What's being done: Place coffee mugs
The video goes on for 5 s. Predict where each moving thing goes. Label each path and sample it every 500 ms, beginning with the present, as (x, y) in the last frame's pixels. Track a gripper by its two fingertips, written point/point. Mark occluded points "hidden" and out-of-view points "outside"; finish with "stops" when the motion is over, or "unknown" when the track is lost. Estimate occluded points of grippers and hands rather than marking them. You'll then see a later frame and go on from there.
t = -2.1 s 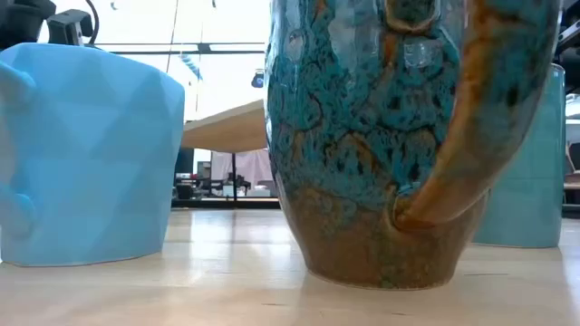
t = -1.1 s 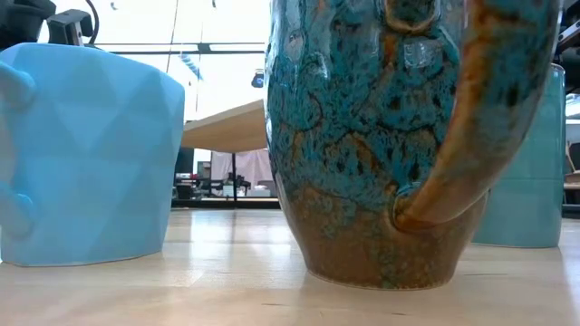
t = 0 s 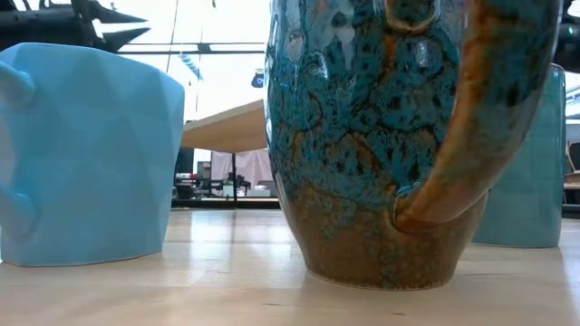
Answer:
robot's left gripper: (151, 24)/(150, 18) outside outside outside outside outside (174, 1)/outside stops
robot's right gripper: (458, 25)/(457, 30) (499, 18)/(498, 24) outside/(482, 5) (454, 8)/(455, 12) (436, 35)/(437, 38) (417, 65)/(420, 70) (409, 90)/(413, 96) (421, 121)/(424, 127) (430, 153)/(432, 155) (434, 169)/(433, 169) (438, 169)/(438, 169)

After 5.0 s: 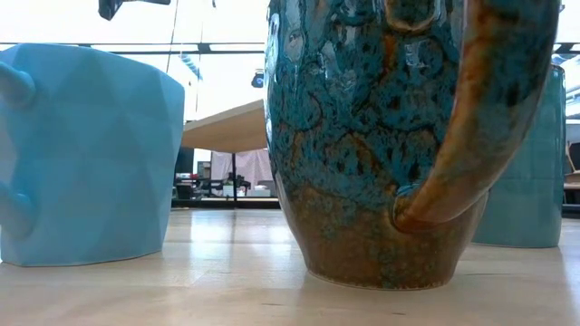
robot's left gripper: (173, 3)/outside outside outside outside outside outside outside outside outside (197, 3)/outside (192, 8)/outside
robot's right gripper: (437, 169)/(437, 169) (428, 121)/(428, 122) (397, 52)/(396, 53) (352, 29)/(351, 31) (360, 54)/(358, 55) (364, 53)/(359, 57) (362, 41)/(355, 47) (345, 26)/(342, 32) (356, 48)/(356, 53) (372, 86)/(372, 91) (381, 121)/(383, 124)

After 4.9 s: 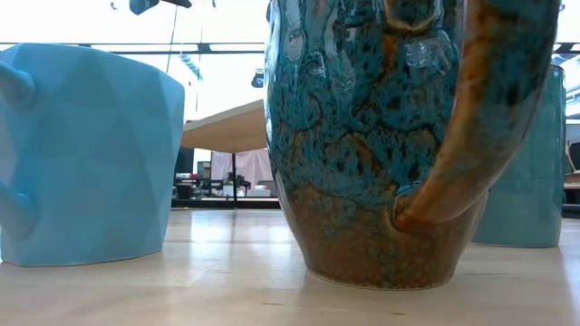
robot's left gripper: (192, 8)/outside (193, 8)/outside (193, 8)/outside (193, 9)/outside (193, 9)/outside (193, 9)/outside (196, 5)/outside (196, 5)/outside (202, 10)/outside (213, 10)/outside (215, 8)/outside
robot's right gripper: (380, 117)/(381, 120) (393, 150)/(400, 152) (384, 150)/(398, 154) (378, 162)/(391, 165) (384, 175)/(394, 177) (391, 177)/(394, 177) (401, 167)/(402, 167) (395, 125)/(396, 125) (359, 78)/(360, 78) (328, 54)/(329, 56) (299, 52)/(300, 53)

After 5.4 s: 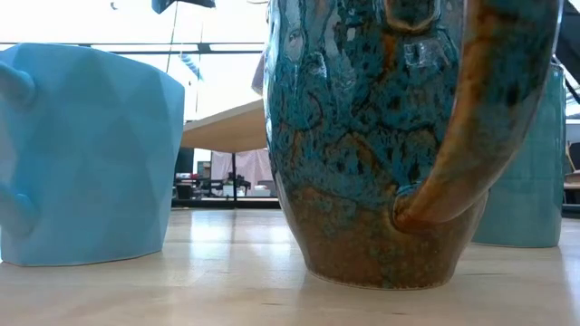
pale pink mug: (276, 76) hidden hidden hidden hidden hidden hidden hidden hidden hidden (283, 92)
robot's left gripper: (215, 7)/outside (215, 7)/outside (215, 7)/outside (215, 7)/outside (215, 7)/outside (239, 11)/outside (260, 8)/outside (284, 16)/(286, 9) (297, 63)/(298, 60) (292, 68)/(293, 66) (285, 76)/(287, 73)
robot's right gripper: (294, 77)/(295, 78) (300, 90)/(302, 91) (314, 96)/(315, 97) (313, 95)/(315, 97) (305, 91)/(310, 96) (294, 83)/(301, 90) (297, 57)/(303, 65) (334, 32)/(340, 38) (359, 22)/(365, 28) (356, 28)/(362, 33) (352, 28)/(358, 33)

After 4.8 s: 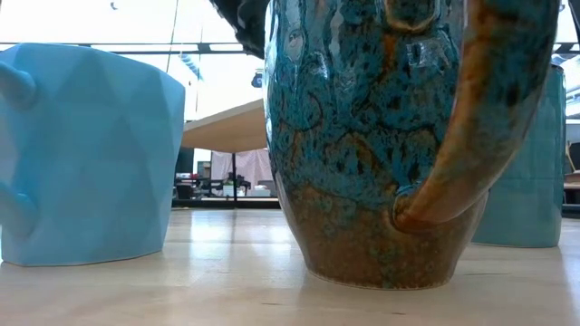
pale pink mug: hidden (281, 92) (279, 92) (279, 91) (281, 91) (281, 91) (281, 91) (281, 91) (280, 92) (276, 95) (249, 87)
robot's left gripper: (288, 72)/(290, 69) (285, 76)/(287, 73) (283, 76)/(286, 72) (282, 75)/(286, 70) (282, 58)/(286, 53) (296, 63)/(301, 59) (294, 70)/(300, 66) (294, 69)/(301, 63) (294, 82)/(300, 77) (292, 84)/(293, 83) (252, 76)/(252, 76)
robot's right gripper: (354, 29)/(360, 34) (351, 26)/(357, 31) (349, 24)/(355, 30) (349, 24)/(355, 30) (348, 23)/(354, 29) stops

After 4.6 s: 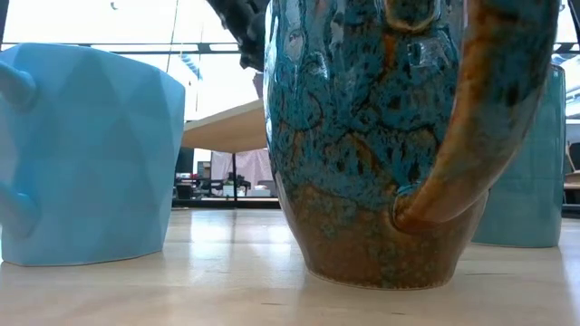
pale pink mug: (275, 95) (243, 85) (232, 95) (227, 102) (225, 103) (223, 103) (222, 104) (220, 105) (218, 106) (219, 110) (220, 110)
robot's left gripper: (287, 85)/(288, 84) (244, 81)/(243, 80) (231, 94)/(231, 94) (225, 100)/(224, 100) (221, 100)/(220, 100) (219, 100)/(217, 100) (213, 102)/(212, 102) (213, 102)/(212, 102) (215, 103)/(214, 103) (217, 108)/(216, 108) (218, 108)/(215, 108)
robot's right gripper: (345, 20)/(351, 26) (345, 19)/(351, 25) (335, 6)/(340, 14) (330, 34)/(336, 40) (327, 42)/(332, 48) (323, 38)/(328, 44) (322, 38)/(328, 44) (321, 36)/(327, 42) stops

